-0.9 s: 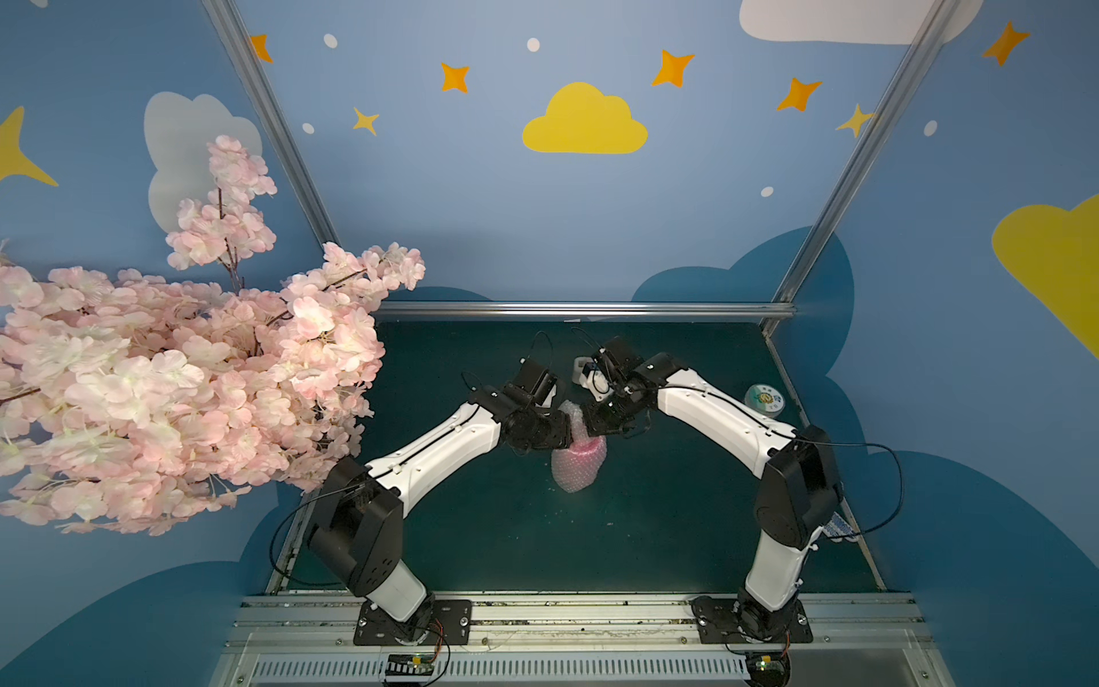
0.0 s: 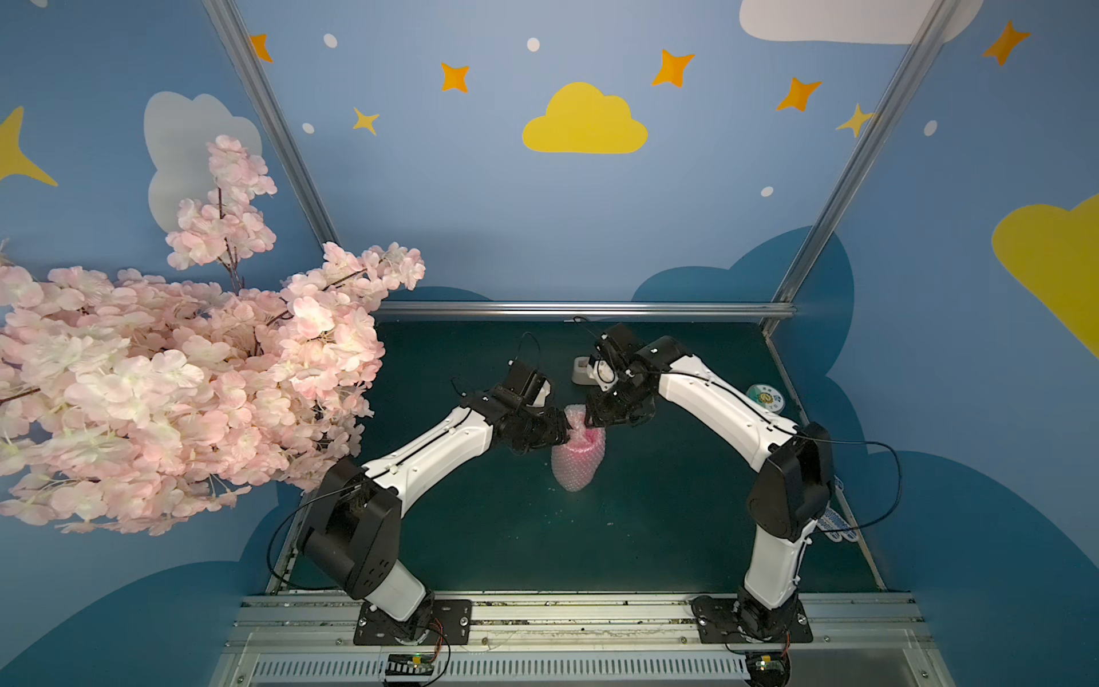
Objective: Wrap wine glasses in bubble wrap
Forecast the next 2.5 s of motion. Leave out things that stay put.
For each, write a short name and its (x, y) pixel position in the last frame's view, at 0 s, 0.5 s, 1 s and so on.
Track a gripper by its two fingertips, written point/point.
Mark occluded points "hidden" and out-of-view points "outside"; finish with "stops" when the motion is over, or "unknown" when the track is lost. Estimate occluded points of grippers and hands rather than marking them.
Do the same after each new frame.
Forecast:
robot's left gripper: (549, 438)/(571, 433) (544, 438)/(570, 437) (531, 419)/(557, 410) (436, 414)/(478, 413) (422, 426)/(461, 425) (426, 418)/(465, 418)
robot's right gripper: (586, 425)/(605, 423) (579, 438)/(597, 436) (576, 425)/(598, 424) (653, 403)/(688, 402) (699, 416)/(740, 419) (696, 413)/(736, 414)

